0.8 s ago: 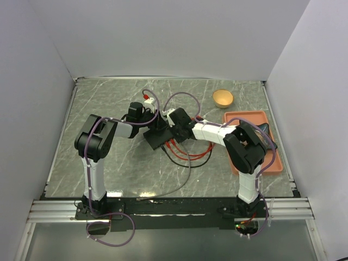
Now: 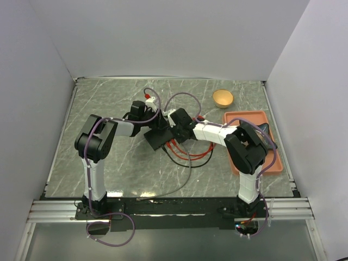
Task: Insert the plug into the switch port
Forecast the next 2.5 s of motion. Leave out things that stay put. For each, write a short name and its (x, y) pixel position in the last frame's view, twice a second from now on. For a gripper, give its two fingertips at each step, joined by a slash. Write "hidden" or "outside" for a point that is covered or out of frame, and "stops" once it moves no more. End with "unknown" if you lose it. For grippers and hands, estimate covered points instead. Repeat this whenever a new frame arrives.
robot's left gripper: (165, 124)/(170, 125) (152, 124)/(163, 122) (137, 108)/(150, 106) (124, 125)/(135, 119) (128, 128)/(139, 122) (126, 127)/(139, 122)
robot's right gripper: (177, 140)/(177, 140) (164, 135)/(176, 127) (172, 126)/(189, 119) (188, 136)/(205, 129) (189, 140)/(205, 134) (191, 135)/(209, 129)

